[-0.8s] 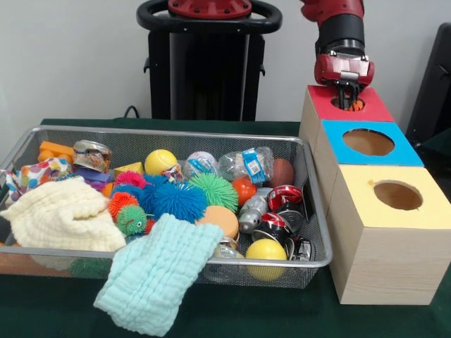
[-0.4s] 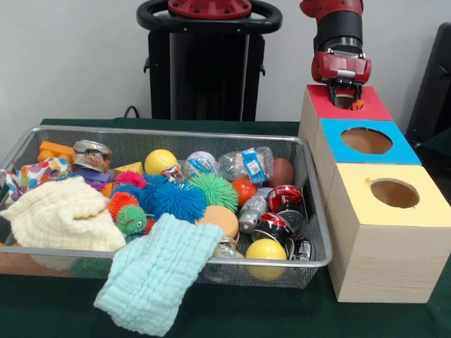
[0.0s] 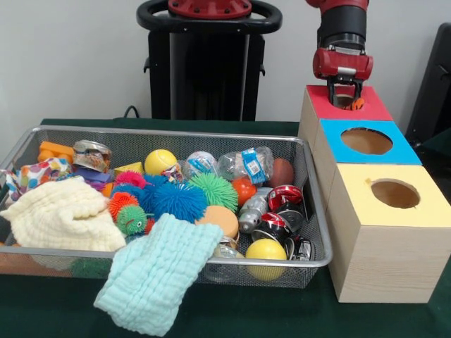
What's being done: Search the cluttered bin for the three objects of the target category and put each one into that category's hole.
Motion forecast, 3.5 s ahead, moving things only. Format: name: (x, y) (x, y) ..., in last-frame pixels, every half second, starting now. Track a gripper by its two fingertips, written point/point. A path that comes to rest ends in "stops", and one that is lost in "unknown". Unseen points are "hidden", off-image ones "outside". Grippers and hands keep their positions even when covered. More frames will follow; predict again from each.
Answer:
gripper: (348, 113)/(332, 111) (347, 107)/(332, 105) (348, 88)/(330, 84) (348, 60)/(328, 56) (352, 50)/(329, 46) (296, 48)/(271, 43) (252, 59)/(229, 52) (240, 63)/(217, 55)

